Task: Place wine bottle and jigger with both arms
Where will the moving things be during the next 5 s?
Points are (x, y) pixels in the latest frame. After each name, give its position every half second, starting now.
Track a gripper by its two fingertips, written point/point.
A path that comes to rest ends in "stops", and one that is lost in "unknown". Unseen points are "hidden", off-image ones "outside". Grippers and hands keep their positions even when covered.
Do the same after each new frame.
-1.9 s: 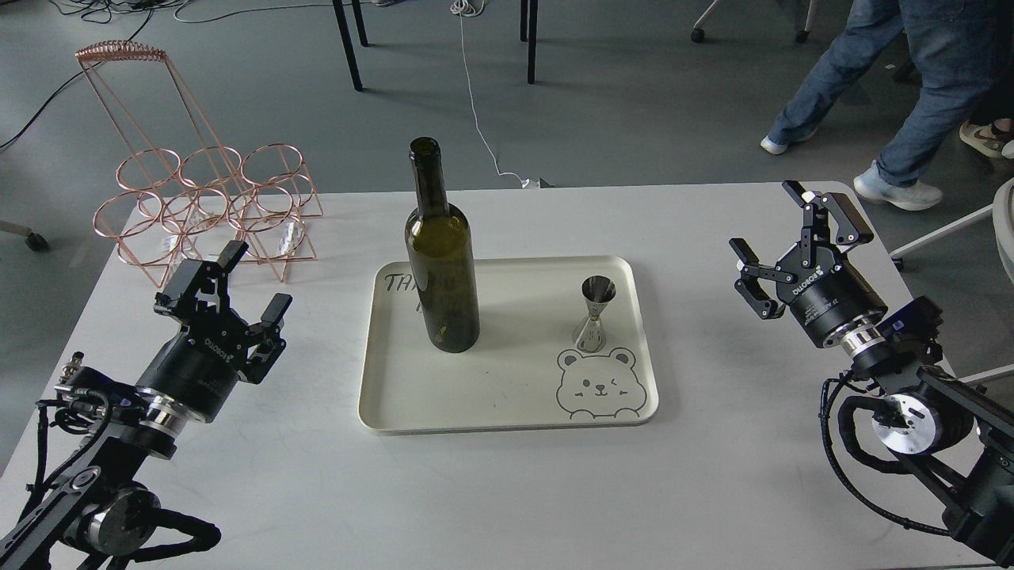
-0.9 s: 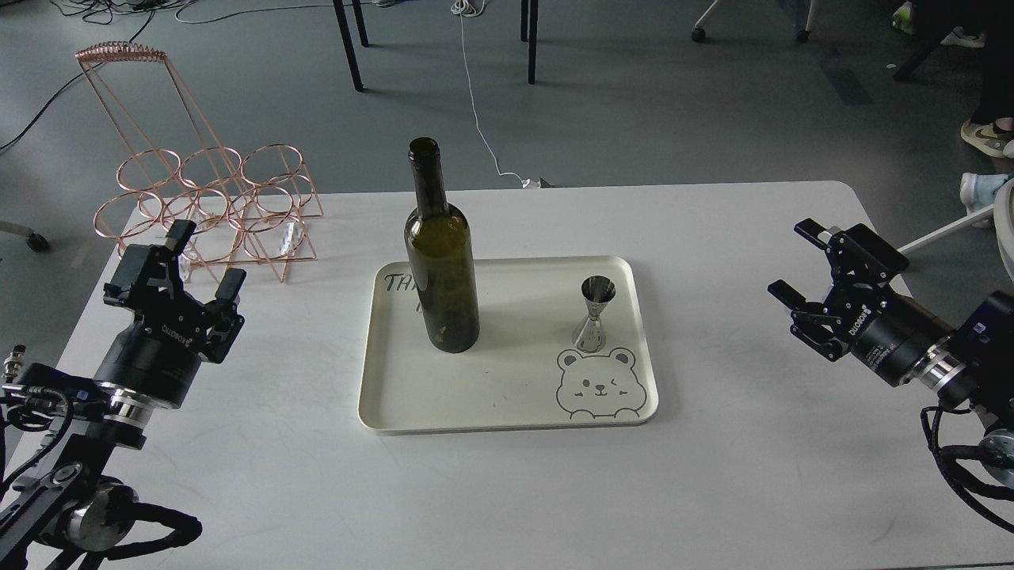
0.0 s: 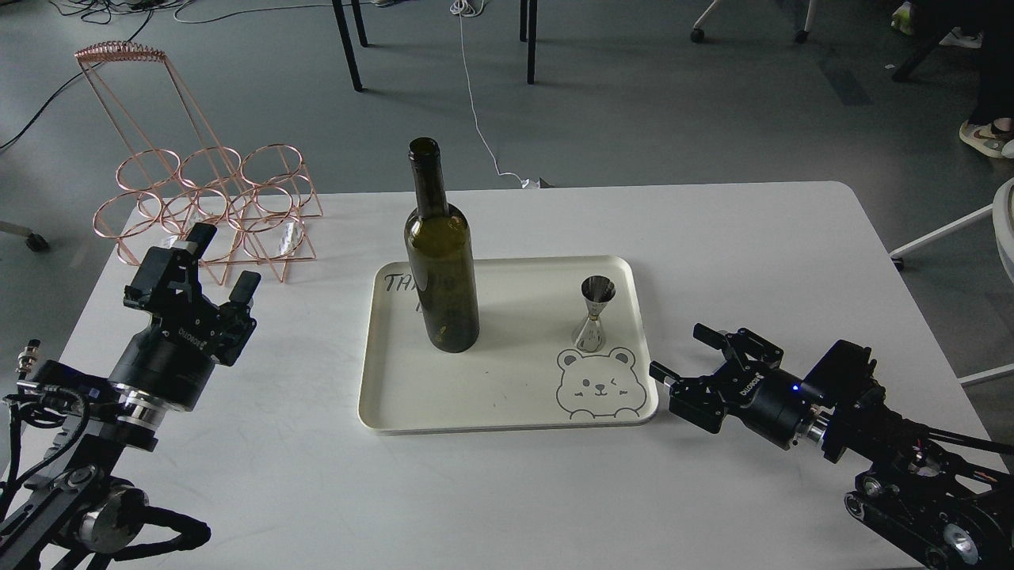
steel jigger: (594, 314) (594, 314) (594, 314) (594, 308) (691, 256) (778, 272) (786, 294) (783, 304) stops
robot's left gripper: (211, 229)/(257, 274) (212, 231)/(258, 276) (213, 231)/(259, 276) (212, 230)/(258, 275) (212, 229)/(258, 274) (212, 230)/(258, 275) (218, 234)/(263, 278) (220, 235)/(264, 279) (220, 234)/(265, 278) (221, 231)/(266, 276) (192, 212)/(238, 258)
robot's right gripper: (640, 367)/(680, 332) (589, 349)/(625, 312) (573, 320)/(588, 307) (575, 307)/(581, 301) (675, 223)/(684, 219) (769, 267)/(779, 266) (764, 291)/(776, 289) (759, 293)/(788, 288) (772, 309)/(822, 301) (809, 322)/(852, 325) (771, 144)/(769, 185)

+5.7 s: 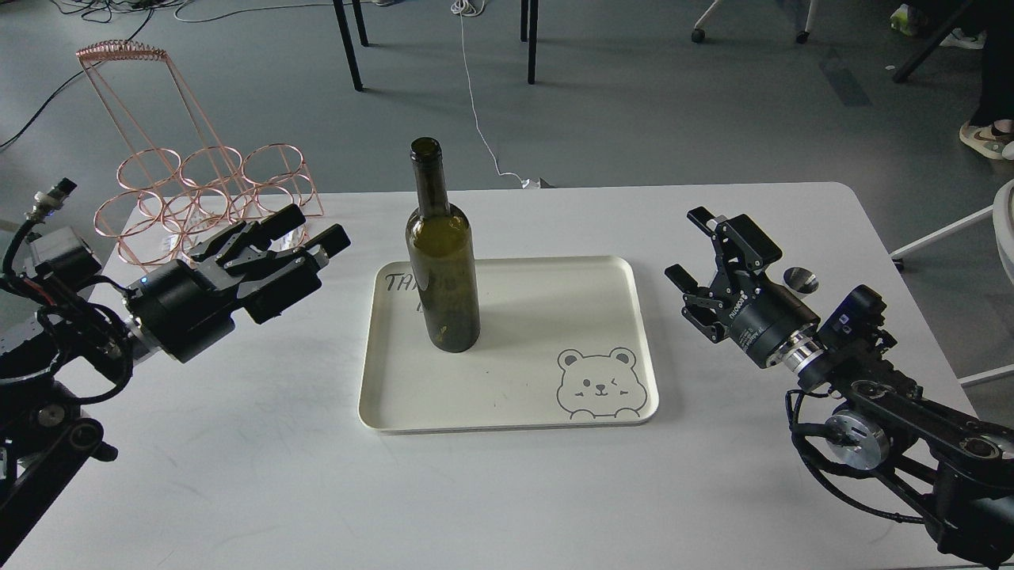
dark green wine bottle: (442, 263) (442, 263) (442, 263) (442, 262) (443, 254) (383, 178) (268, 92) (240, 107) (223, 119) (218, 114) (215, 108)
robot's left gripper: (344, 236)/(307, 220) (407, 211)/(361, 169) (444, 209)/(401, 170) (460, 191)/(430, 165) (455, 175)/(448, 169) (415, 44)/(407, 37) outside outside outside (192, 5)/(180, 2) outside

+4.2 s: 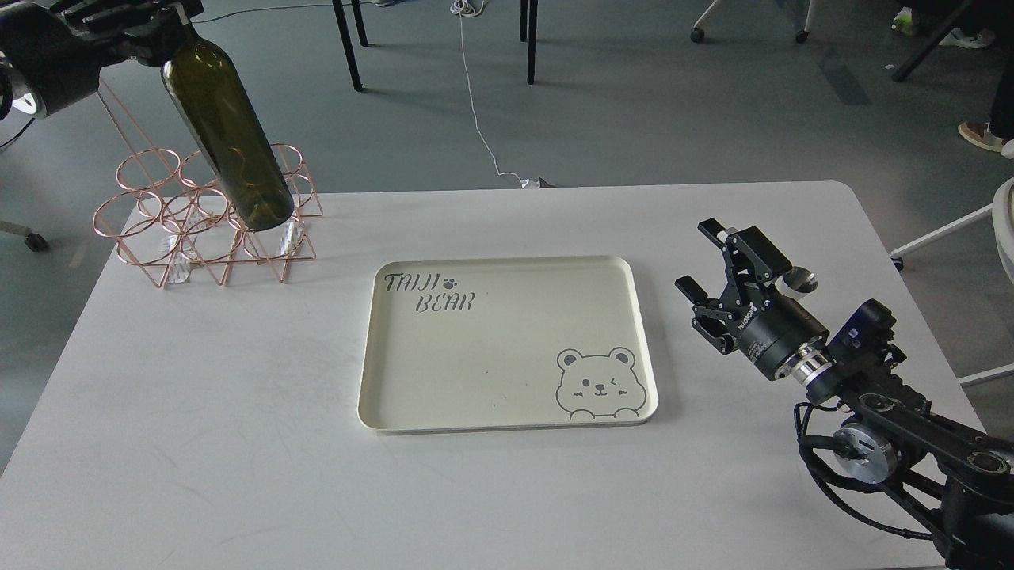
dark green wine bottle: (223, 120) (212, 108) (217, 109) (225, 128) (235, 145) (244, 162) (253, 179) stops
robot's left gripper: (198, 6)/(186, 3) outside outside (207, 20)/(195, 16) (237, 42)/(225, 38) (245, 79)/(232, 75) (252, 104)/(237, 99) (264, 117)/(222, 104) (248, 108)/(247, 108) (263, 116)/(219, 104) (236, 96)/(229, 94)

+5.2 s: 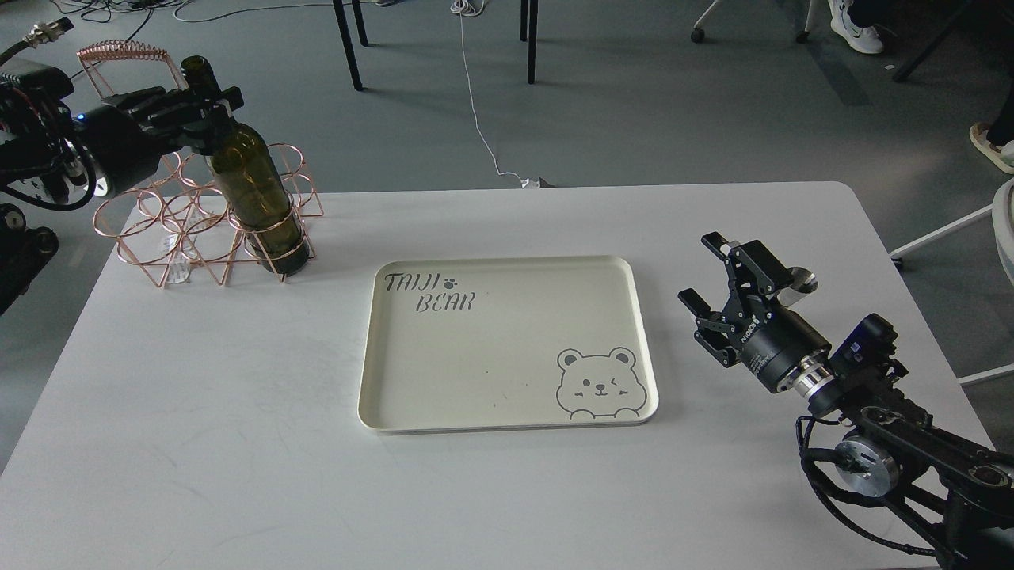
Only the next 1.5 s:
robot's left gripper: (249, 102)/(209, 92) (243, 90)/(192, 80) outside outside/(347, 35)
robot's right gripper: (709, 237)/(685, 289) (710, 238)/(686, 290) (726, 222)/(697, 274) (747, 175)/(708, 229)

